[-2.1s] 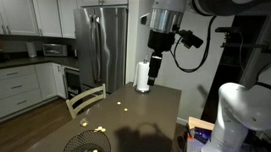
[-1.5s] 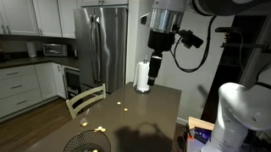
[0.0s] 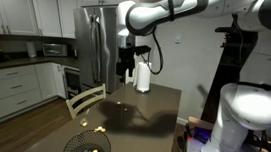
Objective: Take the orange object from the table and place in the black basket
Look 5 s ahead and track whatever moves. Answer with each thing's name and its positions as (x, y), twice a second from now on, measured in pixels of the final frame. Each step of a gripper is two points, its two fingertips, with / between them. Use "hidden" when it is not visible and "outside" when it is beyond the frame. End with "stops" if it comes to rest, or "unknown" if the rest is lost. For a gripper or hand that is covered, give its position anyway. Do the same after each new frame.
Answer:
gripper: (130, 77)/(122, 82) (129, 81)/(120, 85) (129, 85)/(121, 88) (130, 87)/(122, 91) (131, 90)/(123, 94) (129, 99)/(122, 103) (130, 109)/(123, 113) (127, 109)/(123, 112) (128, 107)/(122, 111) (128, 106)/(121, 111) (128, 105)/(122, 109)

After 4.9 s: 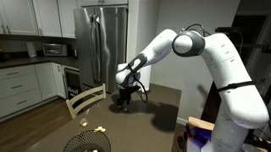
small orange piece: (126, 110) (126, 110) (126, 110) (126, 110) (127, 110) (127, 110) (127, 109) (123, 107) (118, 106) (111, 110) (106, 116)
gripper: (128, 105)/(121, 110) (128, 105)/(122, 110) (128, 107)/(122, 111) (127, 108)/(124, 110) (128, 109)/(125, 111) (129, 109)/(126, 111) (128, 109)/(127, 110) (124, 107)/(123, 107) (119, 106)/(118, 106) (111, 110)/(111, 110) (106, 115)/(106, 116)

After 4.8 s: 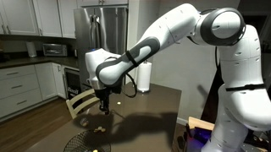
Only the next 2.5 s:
small orange piece: (107, 113) (104, 120) (102, 128) (99, 136) hidden hidden
gripper: (108, 112)/(108, 113) (105, 119)/(105, 120) (104, 128)/(104, 129) (102, 137)/(102, 138) (95, 137)/(95, 138) (93, 130)/(95, 136)

